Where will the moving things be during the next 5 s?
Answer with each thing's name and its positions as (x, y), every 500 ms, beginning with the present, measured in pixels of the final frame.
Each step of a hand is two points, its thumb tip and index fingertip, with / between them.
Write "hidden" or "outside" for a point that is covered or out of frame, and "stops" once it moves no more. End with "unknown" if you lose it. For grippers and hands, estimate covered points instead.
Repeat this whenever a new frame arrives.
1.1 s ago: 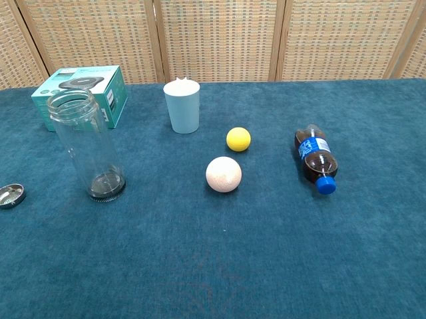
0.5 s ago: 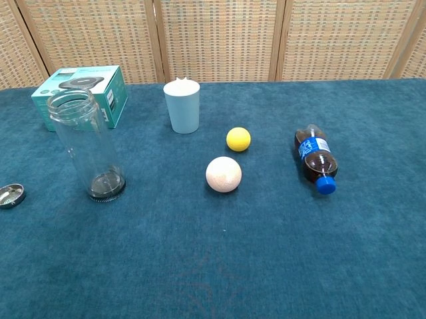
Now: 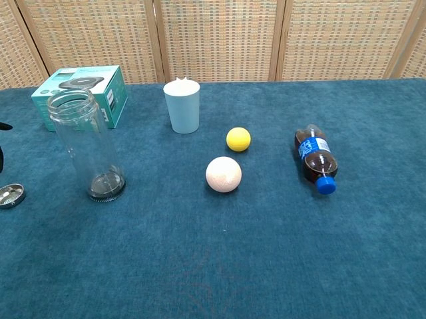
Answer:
round metal tea strainer: (10, 196) (10, 196) (10, 196) (8, 192) hidden (20, 62) (53, 83) (63, 94) (70, 105) (71, 108) (71, 108)
left robot hand: (0, 185)/(0, 171) (0, 191)/(6, 181) (4, 190)/(9, 185) (1, 188)/(4, 183) outside (13, 47)/(15, 43) (49, 71)/(50, 66) (61, 83)/(63, 78) (64, 86)/(87, 41) (34, 78)/(65, 29) (6, 81)/(45, 81)

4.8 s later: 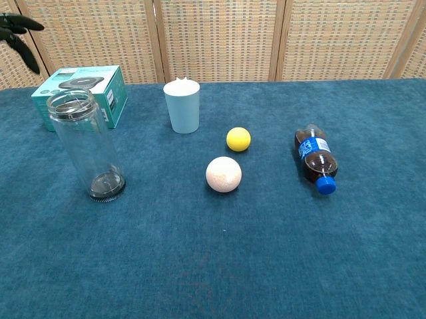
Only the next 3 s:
left robot hand: (0, 83)/(37, 72) (19, 76)/(59, 99) (31, 84)/(68, 106) (40, 93)/(72, 109) (43, 98)/(74, 111) (37, 91)/(71, 106) (19, 62)/(65, 78)

